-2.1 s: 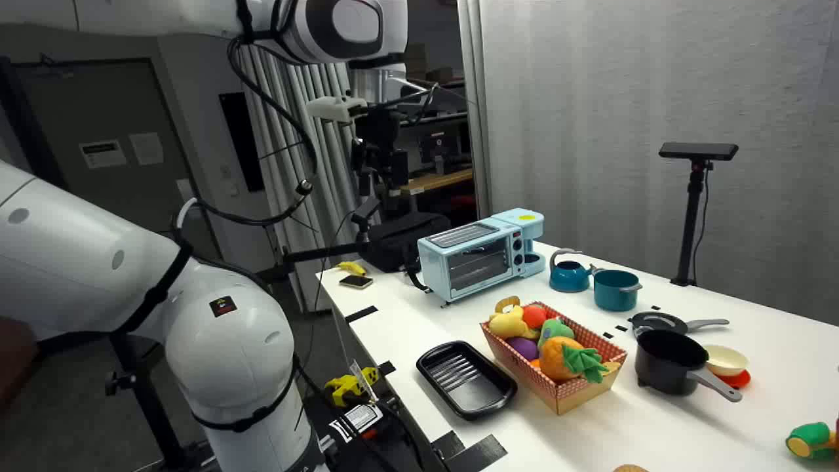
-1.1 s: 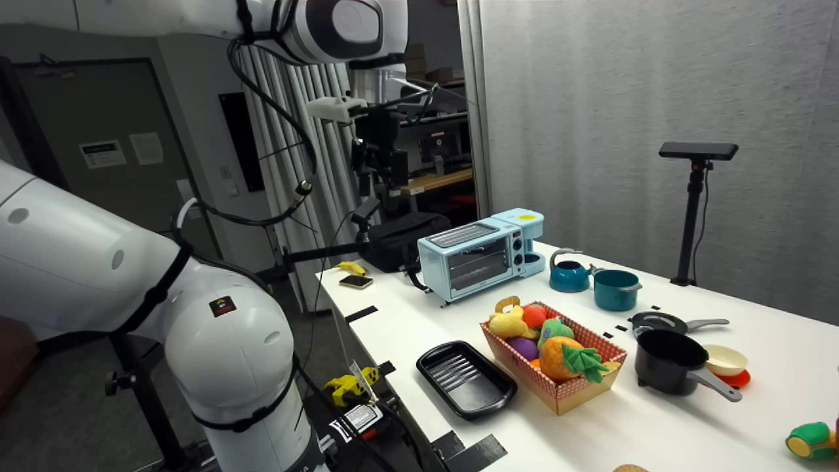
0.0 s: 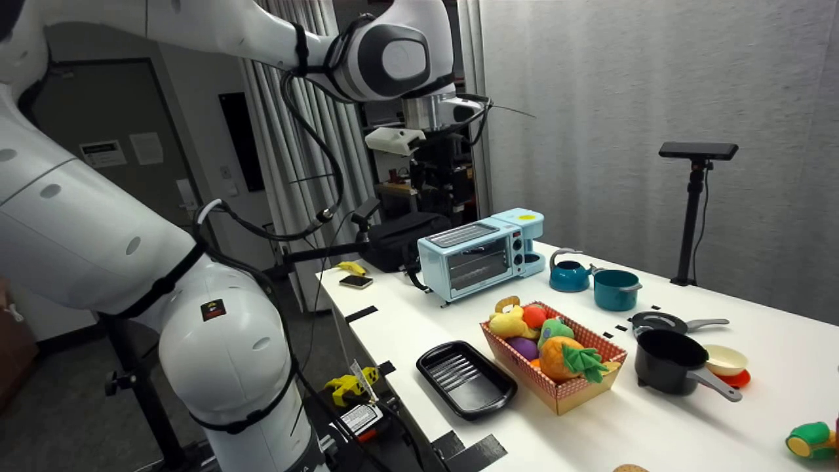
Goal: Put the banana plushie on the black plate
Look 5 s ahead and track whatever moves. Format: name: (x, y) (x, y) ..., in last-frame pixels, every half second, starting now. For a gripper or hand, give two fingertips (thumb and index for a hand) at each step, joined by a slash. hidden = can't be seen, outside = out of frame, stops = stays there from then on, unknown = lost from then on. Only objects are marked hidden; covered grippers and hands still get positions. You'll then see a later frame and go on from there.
yellow banana plushie: (511, 325) (511, 325) (511, 325) (511, 325) (511, 325) (511, 325) (511, 325) (511, 325) (511, 312) (510, 291) (505, 285)
human hand: outside outside outside (42, 266)/(75, 254) (58, 276)/(97, 254) (59, 290)/(93, 279) (56, 292)/(87, 286) (55, 302)/(87, 292) (43, 290)/(72, 279) (24, 265)/(50, 254) outside
gripper: (457, 222)/(430, 211) (460, 226)/(433, 215) (473, 235)/(446, 222) (517, 254)/(486, 239) (535, 277)/(506, 259) (544, 303)/(516, 282) (536, 325)/(512, 302) (522, 335)/(501, 312) (521, 338)/(512, 327) (513, 303)/(510, 300) (514, 271)/(512, 268)

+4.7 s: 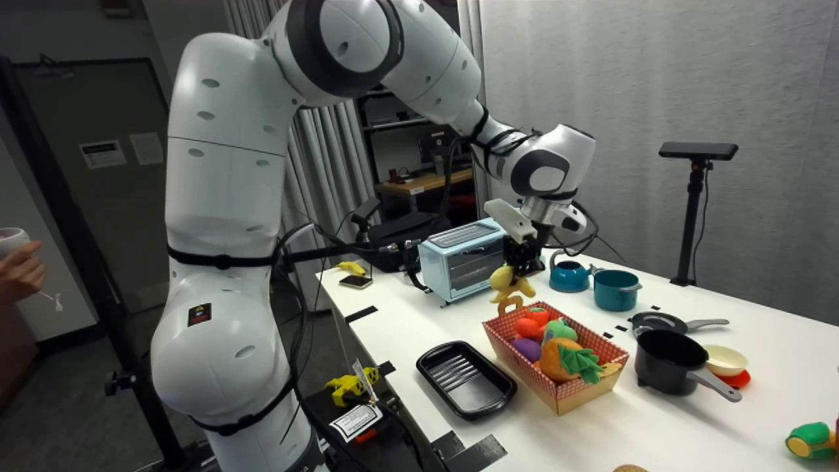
yellow banana plushie: (510, 282) (502, 288) (492, 298) (475, 327) (469, 341) (468, 354) (466, 366) (465, 376) stops
gripper: (511, 285)/(508, 282) (514, 268)/(511, 265) (492, 302)/(490, 299) (476, 332)/(474, 329) (473, 349)/(468, 337) (479, 353)/(466, 326) (479, 340)/(465, 314) (480, 311)/(461, 293) (487, 292)/(465, 279) (487, 284)/(466, 272) (486, 284)/(464, 271)

